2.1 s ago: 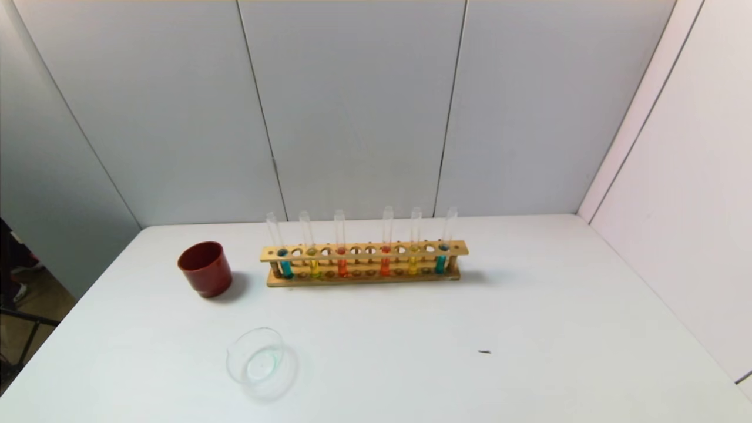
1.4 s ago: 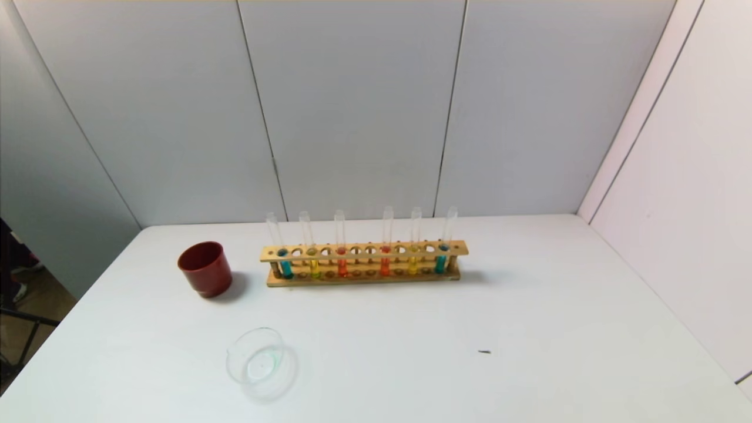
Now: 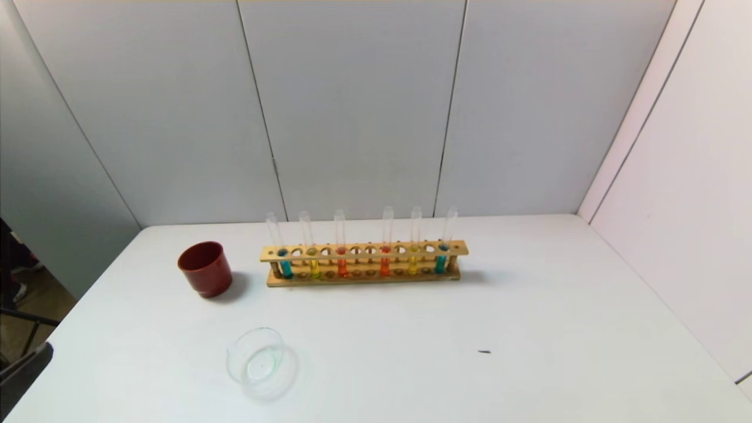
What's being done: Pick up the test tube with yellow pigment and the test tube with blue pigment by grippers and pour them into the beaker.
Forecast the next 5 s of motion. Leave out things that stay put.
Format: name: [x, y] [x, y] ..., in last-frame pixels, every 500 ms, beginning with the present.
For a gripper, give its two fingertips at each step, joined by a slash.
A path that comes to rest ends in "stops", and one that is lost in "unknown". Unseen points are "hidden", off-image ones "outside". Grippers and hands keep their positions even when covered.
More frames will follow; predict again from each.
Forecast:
test tube with blue pigment: [278, 246] [278, 246] [278, 246] [278, 246] [278, 246] [278, 246] [278, 246] [278, 246] [277, 245] [277, 245] [271, 229]
robot's left gripper: outside/[48, 350] [84, 238]/[154, 251] [179, 225]/[239, 234] [218, 230]/[272, 234] [235, 230]/[285, 232] [247, 229]/[294, 231] [251, 231]/[295, 233] [265, 232]/[281, 233] [269, 229]/[276, 230] [271, 232]/[278, 233] [272, 221]/[280, 223]

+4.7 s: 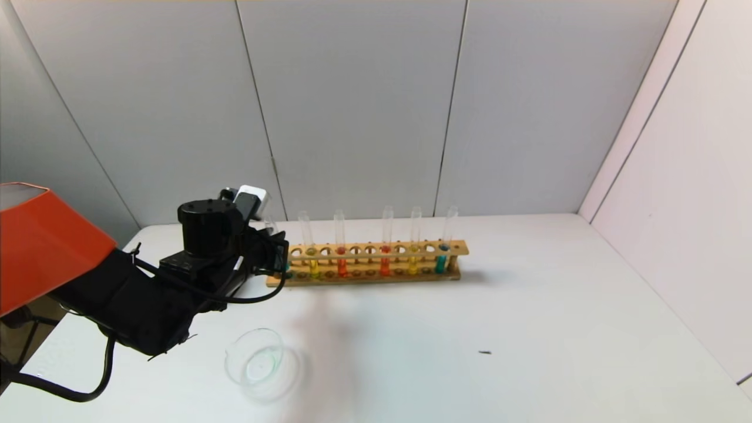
test tube with blue pigment: [277, 244] [269, 221] [260, 198] [221, 206] [156, 255] [121, 302] [131, 326] [170, 338] [190, 359] [188, 370] [183, 374]
robot's left gripper: [273, 233]/[280, 235] [271, 212]/[278, 214] [261, 181]/[269, 182] [225, 183]/[235, 185] [155, 228]/[167, 231] [124, 280]/[135, 287] [142, 300]/[151, 307] [192, 318]/[198, 326] [211, 339]/[216, 348] [209, 349]/[213, 359] [202, 358]/[204, 368]

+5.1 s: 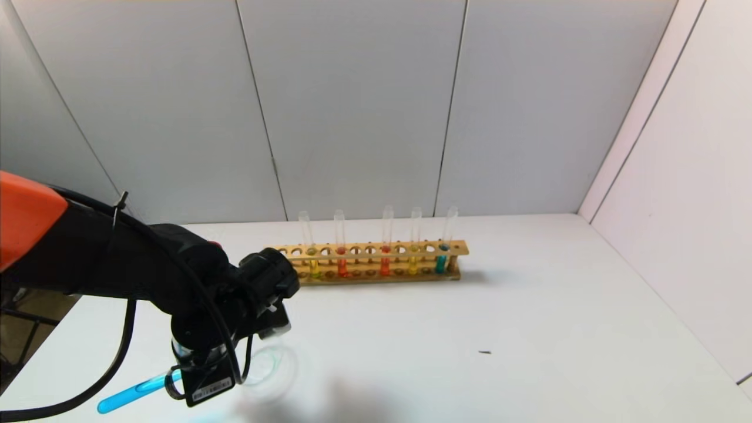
test tube with blue pigment: [182, 375] [183, 368] [181, 365] [180, 361] [181, 355] [183, 351] [186, 349] [189, 347] [181, 356] stops

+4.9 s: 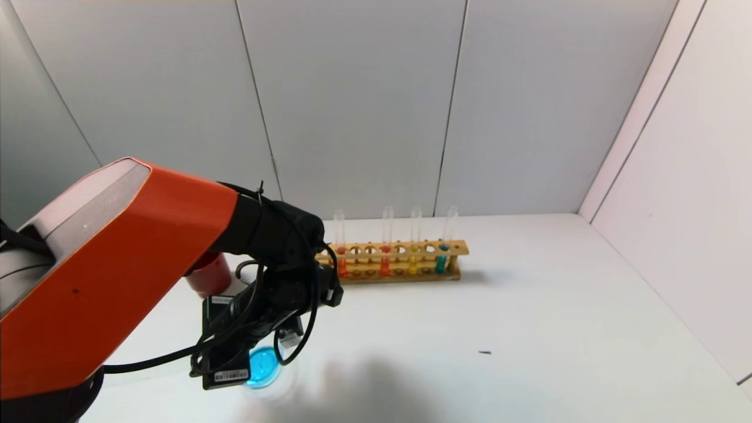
test tube with blue pigment: [180, 362] [182, 362] [184, 362] [178, 356] [157, 323] [144, 273] [151, 237] [163, 205] [185, 198] [196, 214] [202, 231]
robot's left gripper: [197, 358]/[197, 369] [201, 359]/[201, 370] [203, 360]/[202, 371] [203, 355]/[203, 366] [180, 311]/[184, 322] [144, 270]/[152, 278] [156, 227]/[167, 231] [162, 189]/[173, 190] [184, 181]/[193, 181] [194, 192]/[202, 192] [199, 207]/[208, 208]

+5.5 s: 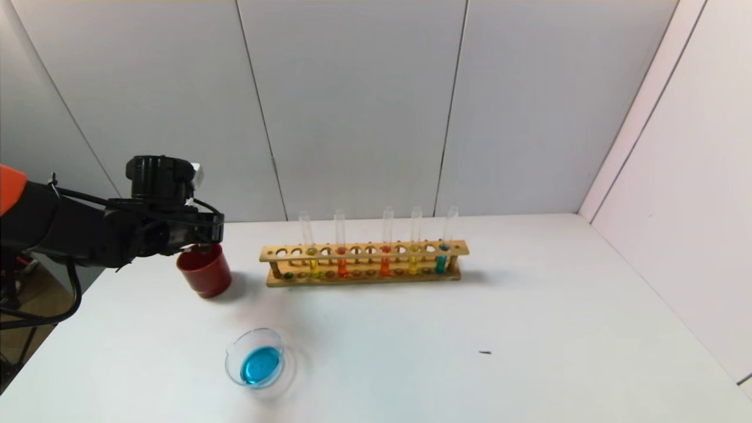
robot's left gripper: [203, 226]/[211, 226] [193, 227]/[219, 227] [168, 224]/[223, 225] [175, 227]/[237, 231] [211, 236]/[275, 236] [247, 237]/[305, 237] [271, 234]/[323, 234] [277, 229]/[326, 228] [282, 226]/[330, 226] [293, 227]/[320, 227] [303, 228]/[311, 228]

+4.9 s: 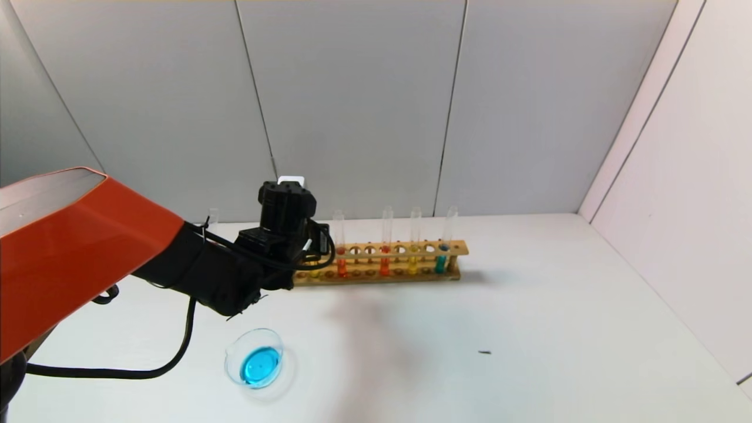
test tube with yellow pigment: [311, 244] [311, 241] [308, 231] [302, 212] [280, 201] [231, 223] [168, 274] [133, 332] [137, 359] [145, 365] [156, 368]
robot's left gripper: [303, 228]/[311, 228] [304, 228]/[312, 228] [301, 218]/[309, 218] [295, 198]/[304, 198] [287, 175]/[296, 175] [240, 186]/[251, 188] [173, 240]/[186, 242] [139, 300]/[152, 305] [154, 329]/[164, 336] [163, 338]/[170, 347] [176, 346]/[182, 356]

